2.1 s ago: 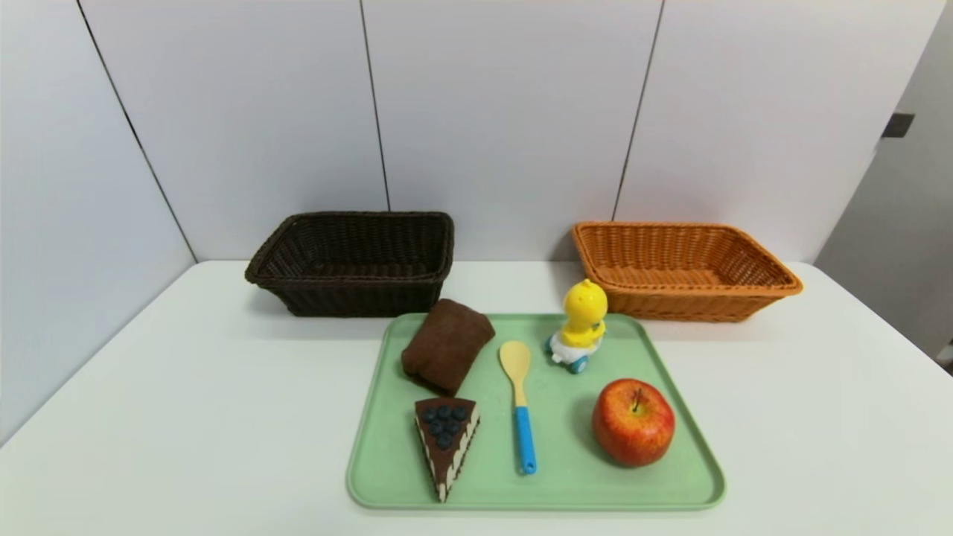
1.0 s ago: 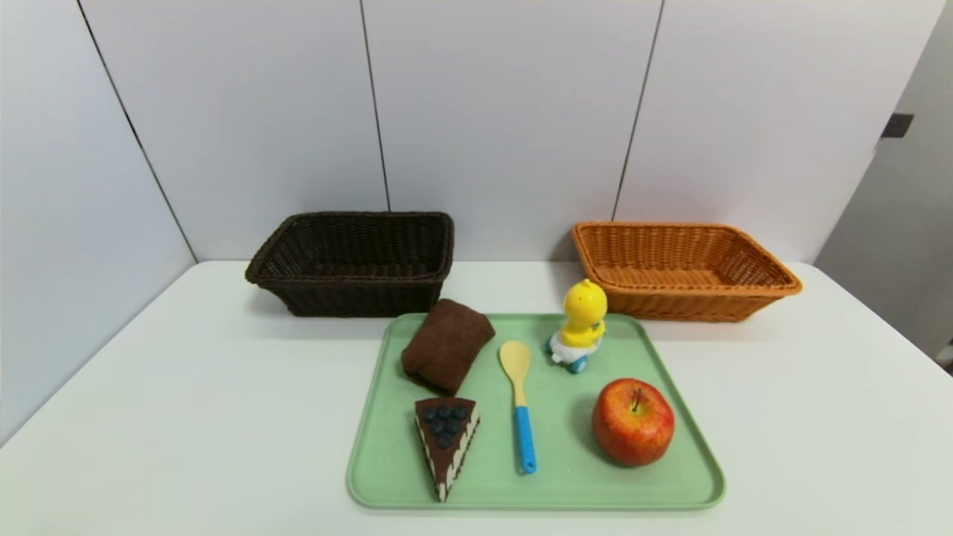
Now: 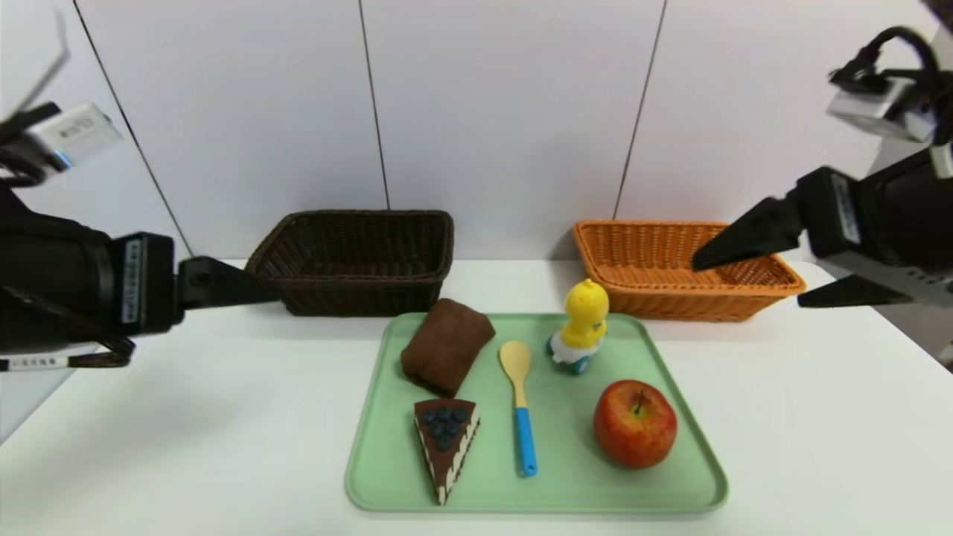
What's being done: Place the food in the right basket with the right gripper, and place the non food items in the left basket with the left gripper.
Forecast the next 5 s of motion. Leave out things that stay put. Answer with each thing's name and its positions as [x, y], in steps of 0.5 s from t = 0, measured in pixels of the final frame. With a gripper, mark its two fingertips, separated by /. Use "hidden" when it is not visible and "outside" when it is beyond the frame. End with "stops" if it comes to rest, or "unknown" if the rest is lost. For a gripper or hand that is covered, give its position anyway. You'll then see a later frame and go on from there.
red apple: [634, 423] [634, 423] [634, 423] [634, 423] [632, 424] [634, 424] [666, 350] [687, 273] [673, 263] [658, 252] [654, 255]
robot's left gripper: [173, 304]/[267, 285] [222, 345]/[318, 334] [215, 344]/[312, 332] [210, 343]/[307, 331] [206, 344]/[304, 332] [201, 356]/[298, 346] [200, 367]/[295, 357] [232, 337]/[315, 319] [242, 336]/[325, 320] [242, 343]/[326, 327] [243, 348]/[326, 333]
robot's right gripper: [710, 261]/[808, 293] [641, 372]/[745, 382] [612, 403]/[710, 407] [593, 417]/[686, 421] [584, 423]/[670, 428] [596, 427]/[661, 431] [616, 383]/[687, 392] [667, 177]/[724, 204] [663, 161]/[706, 185] [643, 227]/[681, 245] [639, 242]/[676, 258]

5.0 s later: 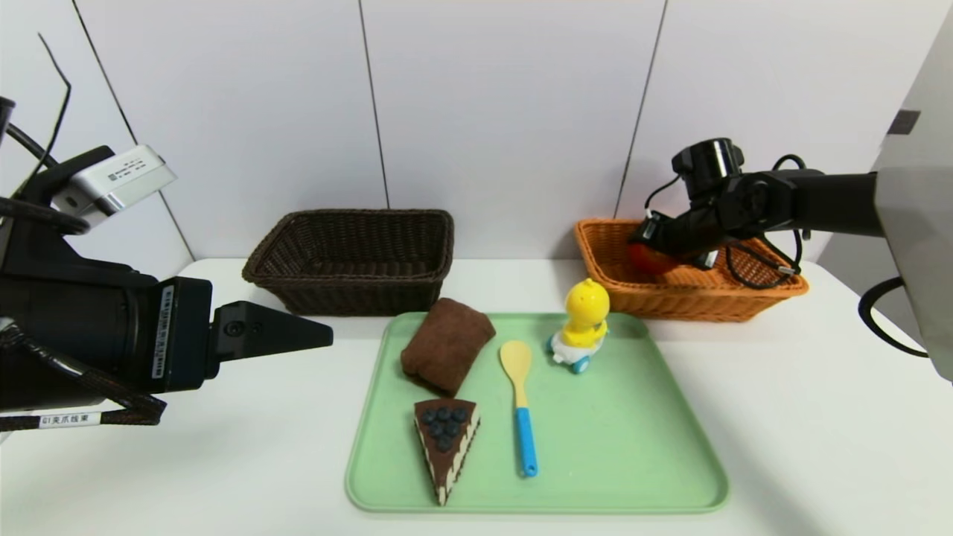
robot's left gripper: [243, 348]/[326, 333] [244, 350]/[328, 336] [265, 335]/[346, 321] [295, 308]/[384, 305] [352, 301]/[439, 310] [383, 315]/[464, 328] [405, 324]/[479, 337] [408, 330]/[475, 344] [423, 334]/[488, 347] [424, 342]/[487, 356] [425, 335]/[489, 348]
robot's right gripper: [639, 242]/[676, 258] [639, 232]/[685, 251] [651, 156]/[703, 175] [659, 88]/[719, 116] [675, 181]/[750, 209] [712, 236]/[796, 251] [742, 311]/[833, 311] [752, 333]/[844, 330] [755, 332]/[848, 330] [759, 328]/[853, 327] [764, 327]/[859, 325]

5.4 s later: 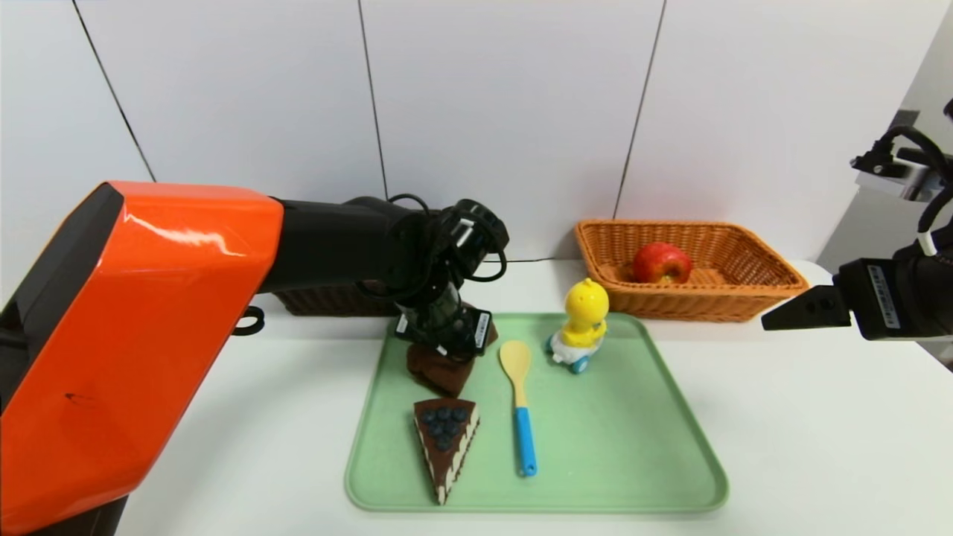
folded brown towel: [450, 348] [456, 291] [462, 234] [449, 202] [398, 219] [347, 236] [329, 249] [333, 257] [338, 261] [338, 261] hidden
robot's left gripper: [438, 340]/[476, 347] [474, 328]/[489, 330] [498, 288]/[514, 288] [439, 180]/[454, 177] [353, 211]/[367, 208] [328, 231]/[341, 228] [330, 247]/[342, 245] [322, 249]/[353, 243] [314, 250]/[361, 240] [339, 200]/[401, 188] [424, 233]/[497, 234]
robot's right gripper: [772, 326]/[867, 325] [773, 330]/[869, 329] [777, 341]/[874, 340] [779, 341]/[876, 340] [778, 342]/[875, 340] [777, 343]/[874, 342] [776, 350]/[873, 348] [777, 354]/[873, 352] [776, 355]/[872, 352] [769, 343]/[864, 342] [753, 323]/[845, 325]

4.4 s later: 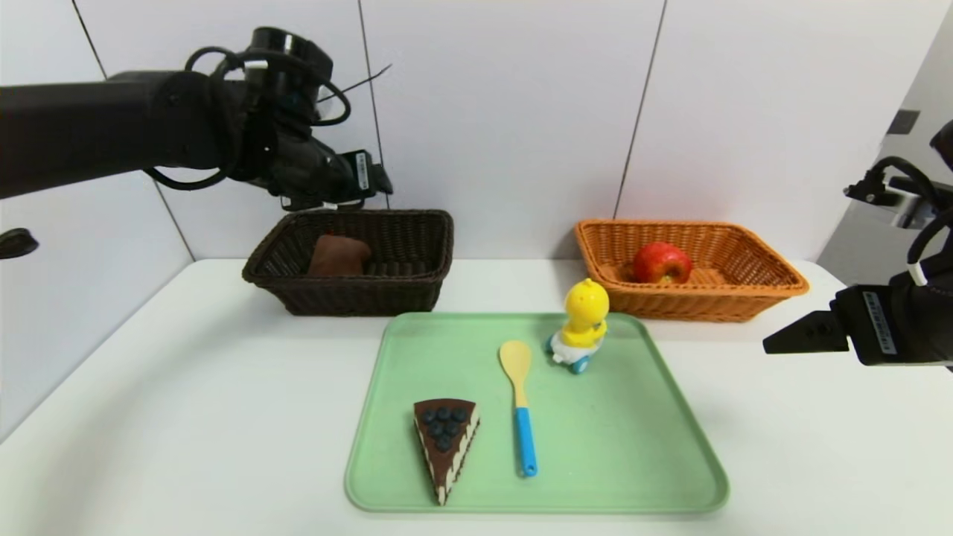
chocolate cake slice: [445, 442] [445, 442] [445, 442] [445, 442] [445, 442] [445, 442] [445, 442] [446, 442] [448, 442] [451, 441] [484, 399]
robot's left gripper: [323, 204]/[381, 193] [414, 232]/[486, 228] [402, 280]/[483, 297] [224, 302]/[321, 317] [103, 377]/[209, 394] [72, 438]/[179, 456] [60, 457]/[168, 476] [61, 456]/[169, 475] [61, 456]/[169, 475] [61, 456]/[169, 476] [69, 446]/[176, 464]
robot's right gripper: [774, 353]/[870, 351] [750, 316]/[842, 318] [744, 327]/[836, 326] [650, 325]/[748, 328] [516, 379]/[620, 367] [429, 424]/[524, 402] [401, 430]/[493, 409] [401, 444]/[488, 422] [406, 450]/[491, 427] [424, 443]/[481, 427] [436, 432]/[468, 424]

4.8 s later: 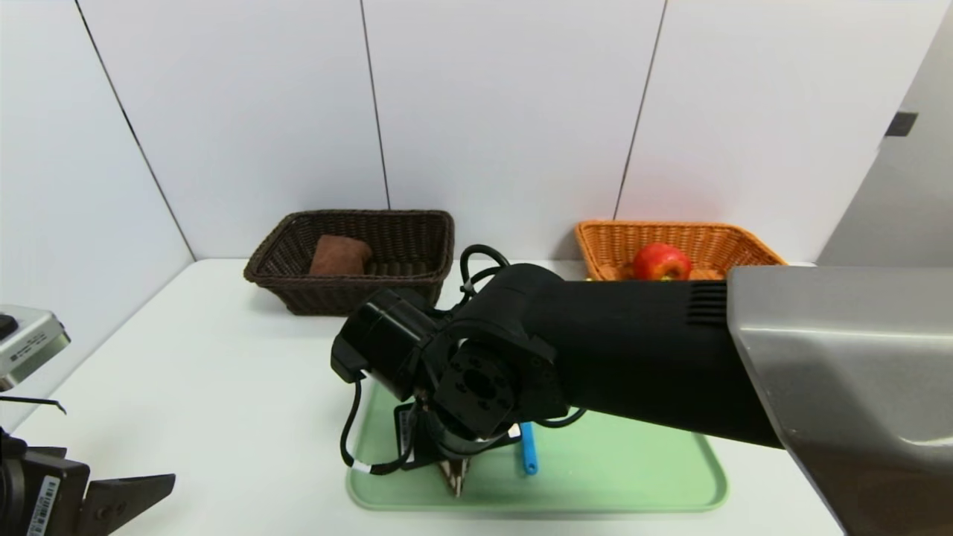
chocolate cake slice: [453, 441] [531, 336] [610, 232] [691, 146] [747, 159] [753, 194] [743, 212] [734, 223] [723, 242] [719, 252] [719, 253]
robot's left gripper: [62, 456]/[170, 476] [117, 397]/[216, 410] [226, 330]/[307, 337] [337, 310]/[412, 323] [428, 309]/[503, 326] [470, 312]/[541, 329] [489, 323]/[558, 341] [498, 322]/[565, 342] [505, 317]/[570, 341] [521, 308]/[589, 331] [534, 315]/[602, 340]
robot's right gripper: [436, 440]/[470, 431] [433, 395]/[468, 387] [541, 226]/[572, 223] [673, 147]/[700, 152] [744, 166]/[769, 172] [744, 204]/[767, 210] [732, 213]/[754, 219] [720, 222]/[748, 230] [707, 224]/[754, 237] [706, 211]/[761, 226] [709, 200]/[767, 216]

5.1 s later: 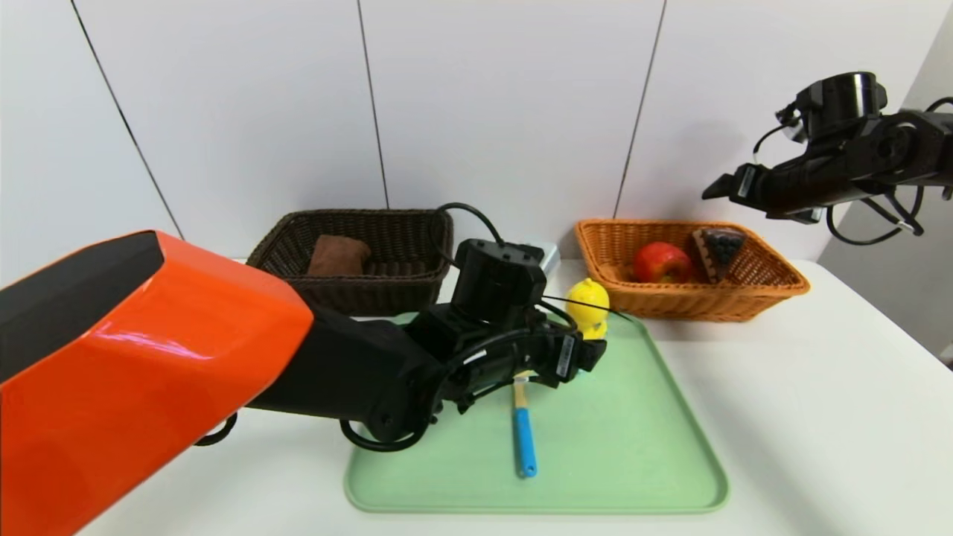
robot's left gripper: [535, 316]/[602, 342] [532, 328]/[598, 355] [533, 325]/[598, 354] [537, 320]/[601, 351] [542, 318]/[605, 348] [552, 317]/[615, 347] [559, 318]/[622, 348] [561, 320]/[623, 349] [564, 316]/[624, 344] stops
robot's right gripper: [710, 198]/[768, 215] [718, 186]/[781, 190] [724, 205]/[790, 200] [748, 233]/[820, 227] [759, 251]/[833, 247] [763, 258]/[839, 254] [763, 262]/[839, 257] [765, 262]/[840, 258] [765, 268]/[840, 263] stops

